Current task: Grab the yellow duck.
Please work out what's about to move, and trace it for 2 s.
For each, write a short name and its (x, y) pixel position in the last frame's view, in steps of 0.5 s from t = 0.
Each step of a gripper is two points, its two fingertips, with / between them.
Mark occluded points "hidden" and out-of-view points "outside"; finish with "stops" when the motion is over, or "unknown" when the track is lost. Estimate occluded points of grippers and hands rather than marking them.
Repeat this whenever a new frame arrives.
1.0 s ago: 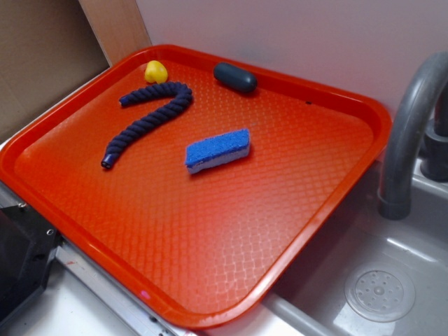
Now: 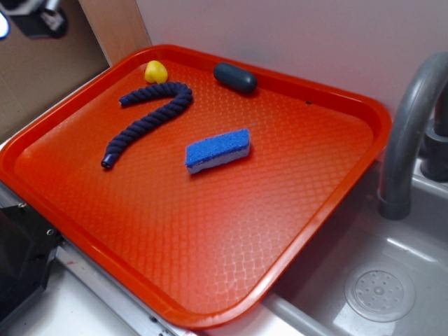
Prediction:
robot's right gripper: (5, 24)/(53, 22) (79, 47)/(123, 40) (115, 64)/(158, 56) (144, 70)/(185, 64) (152, 74)/(180, 72)

